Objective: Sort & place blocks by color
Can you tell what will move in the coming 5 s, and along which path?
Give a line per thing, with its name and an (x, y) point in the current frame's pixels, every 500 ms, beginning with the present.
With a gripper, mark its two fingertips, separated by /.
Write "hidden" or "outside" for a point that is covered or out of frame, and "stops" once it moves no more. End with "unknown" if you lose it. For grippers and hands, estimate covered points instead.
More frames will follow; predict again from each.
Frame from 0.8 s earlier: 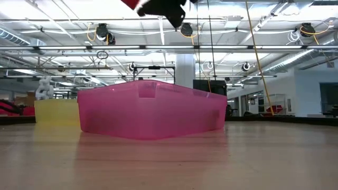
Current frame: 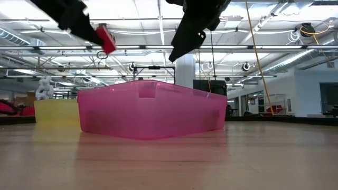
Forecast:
red block: (106, 40) (96, 77) (101, 87) hidden hidden hidden hidden hidden hidden hidden hidden
robot's left gripper: (104, 43)/(105, 43) (92, 79)/(94, 79) (102, 92)/(107, 94) (107, 88)/(116, 86) (128, 2)/outside (96, 14)/(96, 14) (87, 39)/(87, 39) (84, 51)/(84, 51) (76, 48)/(76, 48) (78, 51)/(78, 51) (79, 51)/(78, 50)
robot's right gripper: (176, 43)/(174, 56) (175, 31)/(170, 46) (158, 41)/(156, 49) (189, 31)/(187, 40) (247, 10)/(241, 24) (258, 29)/(258, 30) (255, 41)/(255, 41) (262, 43)/(262, 43) (268, 47)/(268, 47) (270, 41)/(270, 41) (270, 46)/(270, 46)

